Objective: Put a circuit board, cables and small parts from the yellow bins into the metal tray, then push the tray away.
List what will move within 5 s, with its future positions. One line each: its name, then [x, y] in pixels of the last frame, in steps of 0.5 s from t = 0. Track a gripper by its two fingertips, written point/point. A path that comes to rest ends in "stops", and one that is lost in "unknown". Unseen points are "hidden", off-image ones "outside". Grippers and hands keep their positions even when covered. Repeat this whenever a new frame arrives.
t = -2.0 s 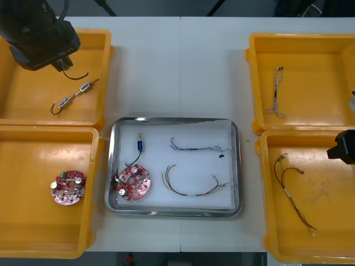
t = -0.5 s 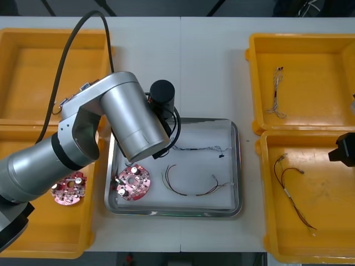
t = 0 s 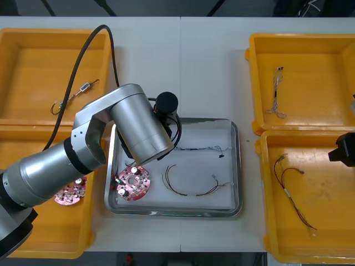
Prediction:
robot's left gripper: [153, 142]/[149, 145] [159, 143]/[147, 149] [153, 135]/[135, 144] [88, 112]/[65, 116] [32, 106]/[8, 112] [13, 130]/outside [12, 138]/outside [17, 138]/outside stops
robot's right gripper: [330, 158]/[350, 158] [330, 160]/[351, 160] [323, 160]/[342, 159] [294, 151]/[311, 147] [250, 167]/[262, 154] [213, 192]/[219, 172] [180, 215]/[182, 193] [171, 221]/[173, 201] [170, 223]/[171, 203] [172, 222]/[173, 208] [172, 214]/[172, 207]

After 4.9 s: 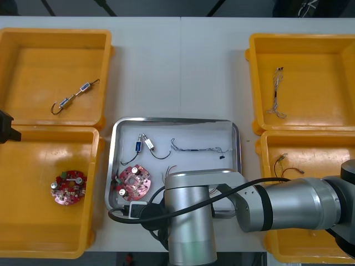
small silver part with black wire: [151, 147] [156, 128] [161, 109] [162, 88] [163, 72] [162, 60] [160, 50] [158, 39] [157, 35] stops
metal tray: [174, 168] [178, 147] [181, 127] [181, 104] [181, 87] [180, 74] [179, 62] [178, 51] [177, 47] stops
small blue part with black wire: [136, 150] [141, 131] [145, 112] [147, 89] [148, 73] [147, 62] [145, 52] [144, 41] [143, 38] stops
round red circuit board: [133, 183] [138, 162] [143, 142] [143, 118] [144, 100] [144, 87] [143, 75] [142, 64] stops
twisted grey cable: [199, 149] [203, 130] [206, 112] [205, 92] [205, 76] [203, 63] [201, 52] [198, 41] [197, 36] stops
multicoloured cable: [192, 187] [196, 167] [199, 146] [197, 123] [197, 105] [196, 91] [194, 79] [193, 67] [192, 63] [191, 65] hidden
robot's right gripper: [172, 217]/[173, 209] [175, 196]/[175, 190] [181, 170]/[181, 165] [177, 143]/[178, 138] [179, 126]/[179, 122] [175, 108]/[176, 103] [176, 89]/[176, 85] [174, 78]/[174, 74] [173, 83]/[173, 67] [171, 83]/[172, 66] [174, 88]/[178, 68]

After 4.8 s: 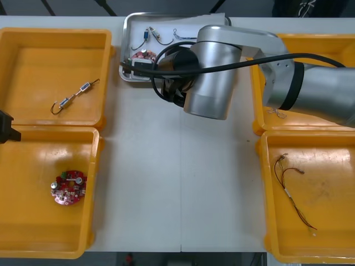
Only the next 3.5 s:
robot's right gripper: [167, 85]/[170, 66] [197, 98]/[208, 80] [269, 110]/[286, 99] [328, 121]/[349, 120] [336, 147]/outside [340, 162]/outside stops

